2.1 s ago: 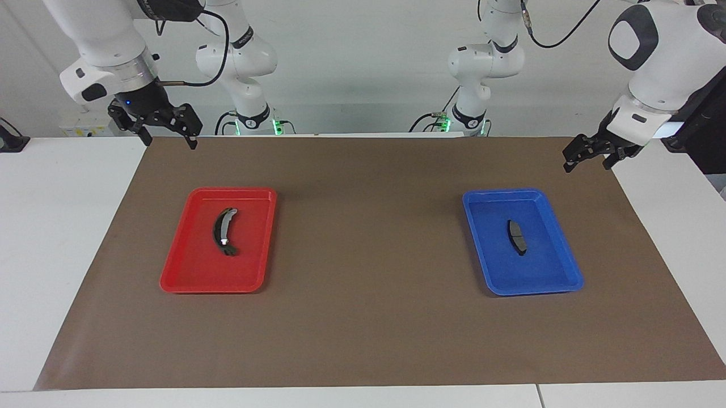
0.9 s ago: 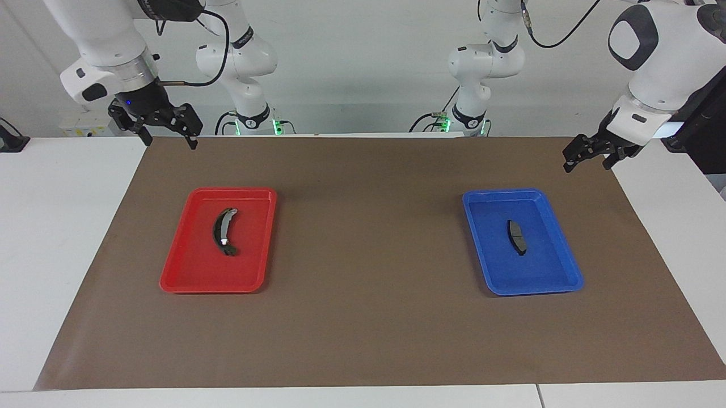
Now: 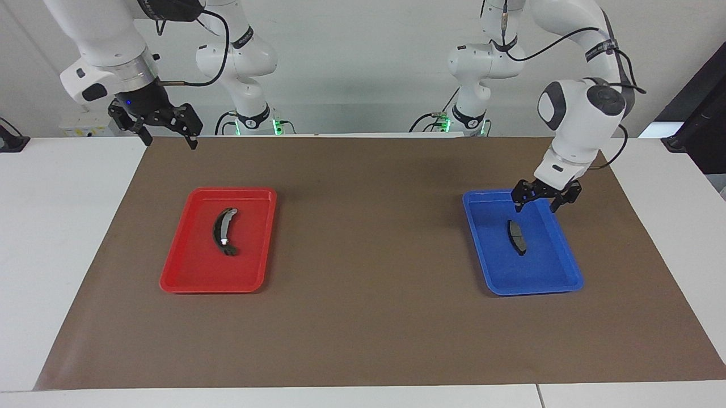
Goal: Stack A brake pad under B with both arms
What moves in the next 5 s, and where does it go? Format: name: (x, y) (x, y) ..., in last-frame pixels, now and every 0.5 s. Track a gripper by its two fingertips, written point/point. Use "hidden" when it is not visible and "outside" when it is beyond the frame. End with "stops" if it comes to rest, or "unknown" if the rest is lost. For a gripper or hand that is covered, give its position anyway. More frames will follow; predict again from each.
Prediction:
small flat dark brake pad: (517, 237) (517, 237) (517, 237) (475, 226) (407, 226) (368, 235) stops
curved grey brake shoe: (225, 231) (225, 231) (225, 231) (225, 231) (225, 231) (225, 231) (224, 231) (228, 228) (268, 221) (326, 220) (358, 227)
robot's left gripper: (525, 208)/(559, 208) (506, 232)/(534, 231) (513, 237)/(525, 237) (486, 222)/(500, 222) (393, 222)/(405, 222) (361, 232)/(374, 233) (383, 227)/(414, 225) (494, 207)/(528, 204) (565, 179)/(601, 174) (571, 160)/(608, 157) (571, 160)/(608, 157)
robot's right gripper: (150, 143)/(192, 146) (158, 157)/(199, 160) (185, 195)/(221, 197) (204, 222)/(236, 222) (207, 228)/(237, 228) (210, 229)/(237, 228) (216, 230)/(229, 229) (215, 225)/(229, 225) (261, 214)/(277, 214) (316, 212)/(330, 213) (346, 223)/(360, 225)

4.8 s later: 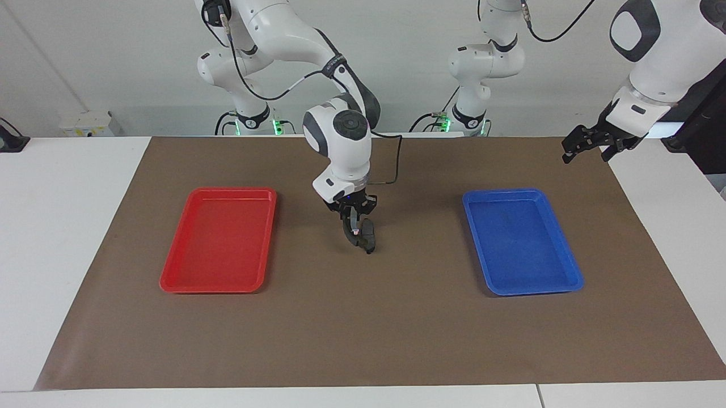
robot's right gripper: (343, 218)/(357, 219) (351, 224)/(364, 225) (353, 226)/(367, 226) (354, 227)/(368, 228) (353, 228)/(367, 229) (355, 228)/(368, 229) (354, 228)/(371, 228) (348, 225)/(378, 225) (289, 223)/(324, 225) (218, 193)/(255, 197) (176, 169)/(213, 173)

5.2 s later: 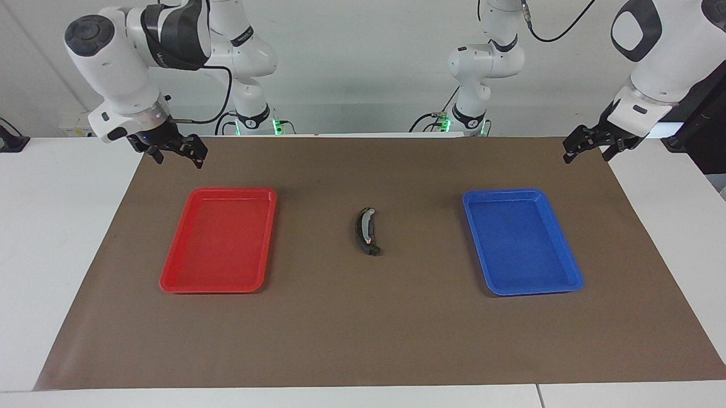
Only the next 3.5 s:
robot's right gripper: (162, 161)/(199, 166) (149, 135)/(189, 140) (153, 135)/(194, 138) (162, 135)/(204, 138) stops

